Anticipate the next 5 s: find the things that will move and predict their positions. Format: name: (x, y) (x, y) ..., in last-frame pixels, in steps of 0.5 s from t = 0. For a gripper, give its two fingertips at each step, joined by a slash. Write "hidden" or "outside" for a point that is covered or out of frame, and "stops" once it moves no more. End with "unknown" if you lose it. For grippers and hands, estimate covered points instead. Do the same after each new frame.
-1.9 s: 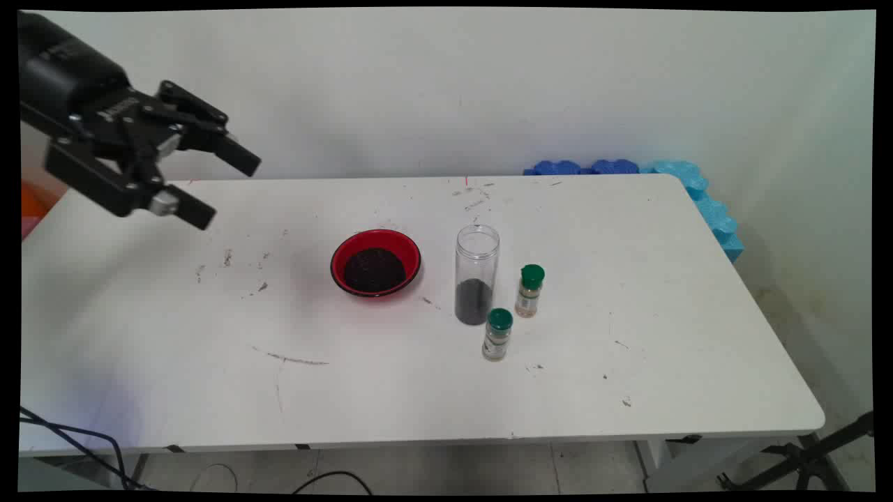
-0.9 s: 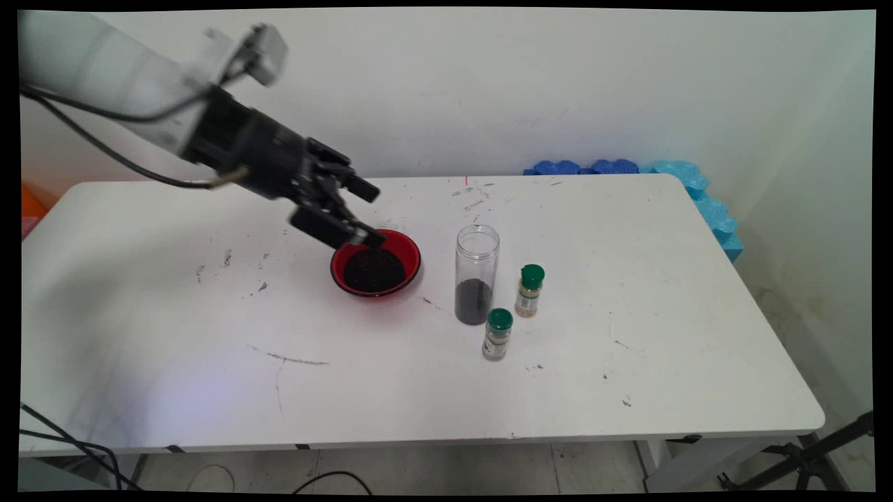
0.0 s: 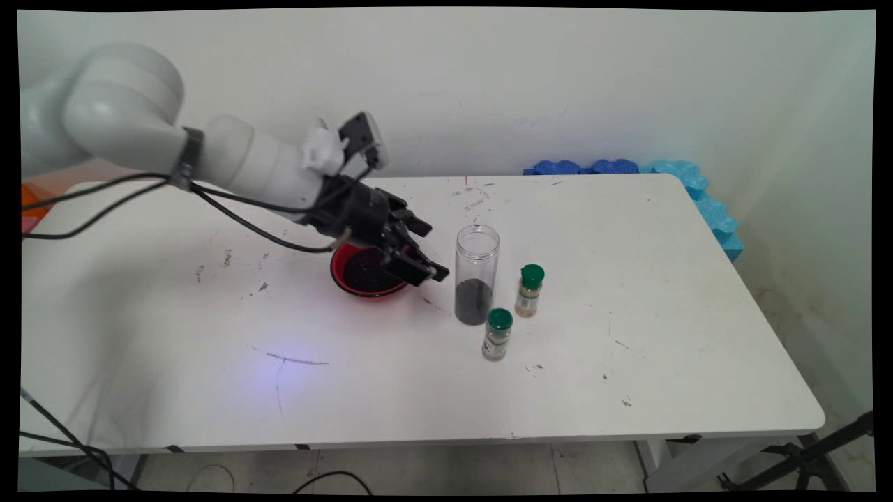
clear plastic jar with dark grains: (476, 275) (476, 275) (476, 275) (477, 273) (475, 258) (465, 239) (436, 217) (390, 208) (362, 213) (346, 234) (346, 249)
black two-finger gripper: (445, 275)/(430, 231) (467, 280)/(449, 238) (483, 280)/(464, 238) (491, 275)/(476, 244) (490, 260)/(476, 232) (479, 238)/(466, 211) (445, 210)/(437, 184) (396, 194)/(396, 172) (364, 191)/(369, 175) (351, 205)/(351, 198) (353, 217)/(347, 216)

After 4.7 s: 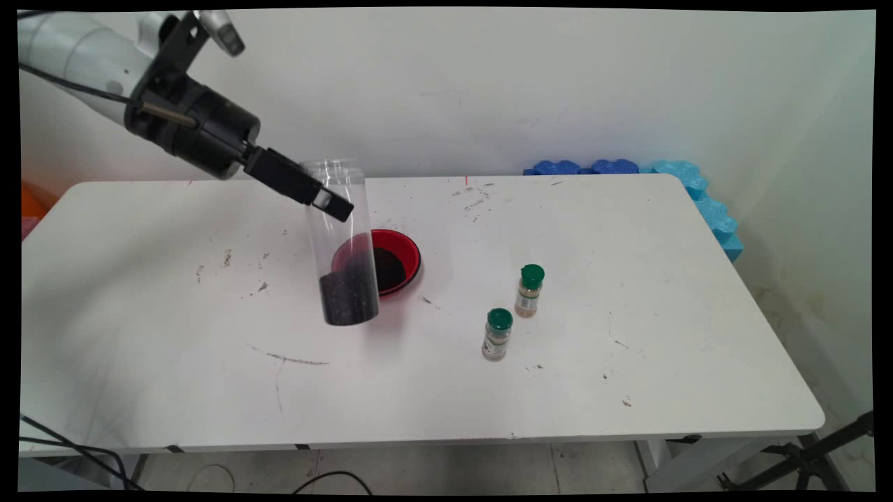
clear plastic jar with dark grains: (342, 243) (348, 253) (354, 263) (360, 270) (369, 267) (374, 264) (380, 254) (387, 240) (391, 228) (394, 216) (397, 204)
black two-finger gripper: (349, 212)/(346, 208) (356, 220)/(347, 220) (363, 228)/(348, 232) (370, 233)/(349, 243) (375, 228)/(353, 251) (379, 222)/(356, 255) (383, 215)/(358, 254) (387, 205)/(363, 247) (388, 197)/(367, 241) (388, 189)/(372, 234) (388, 180)/(376, 226)

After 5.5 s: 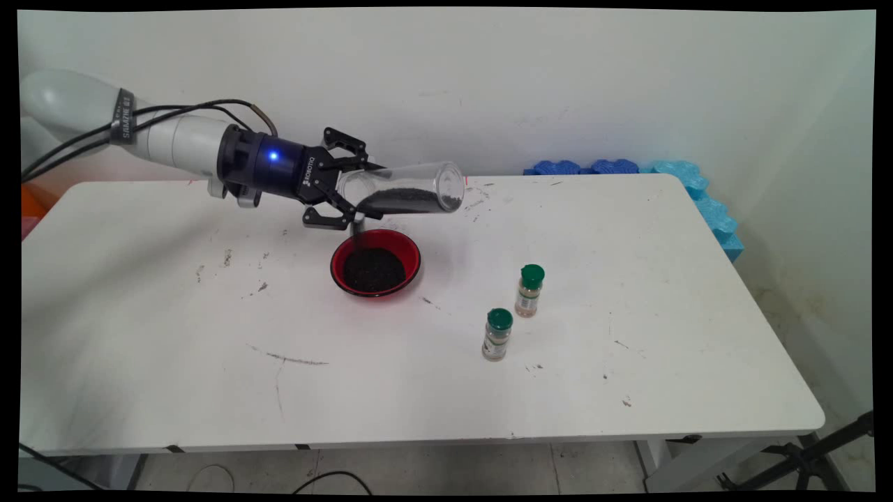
clear plastic jar with dark grains: (400, 190) (403, 185) (409, 181) (417, 176) (423, 171) (425, 166) (425, 163) (421, 169) (417, 175) (412, 183) (405, 191)
black two-finger gripper: (388, 170)/(381, 216) (389, 169)/(383, 215) (393, 169)/(388, 215) (403, 168)/(398, 212) (408, 164)/(406, 207) (409, 160)/(408, 202) (409, 158)/(409, 199) (406, 162)/(406, 203) (403, 165)/(403, 206) (400, 165)/(398, 208) (397, 163)/(391, 207)

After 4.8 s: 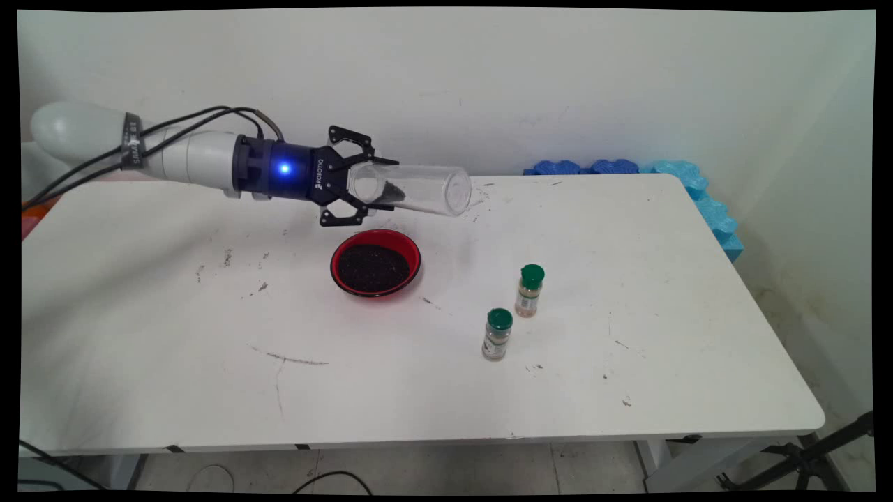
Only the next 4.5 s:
clear plastic jar with dark grains: (407, 188) (403, 196) (400, 202) (403, 199) (411, 201) (429, 216) (447, 232) (459, 245) (465, 257) (471, 269)
black two-finger gripper: (398, 163)/(393, 209) (397, 163)/(386, 204) (398, 161)/(383, 196) (404, 161)/(389, 183) (415, 168)/(400, 177) (437, 193)/(423, 188) (459, 217)/(445, 199) (473, 238)/(460, 211) (480, 254)/(466, 223) (486, 271)/(471, 236)

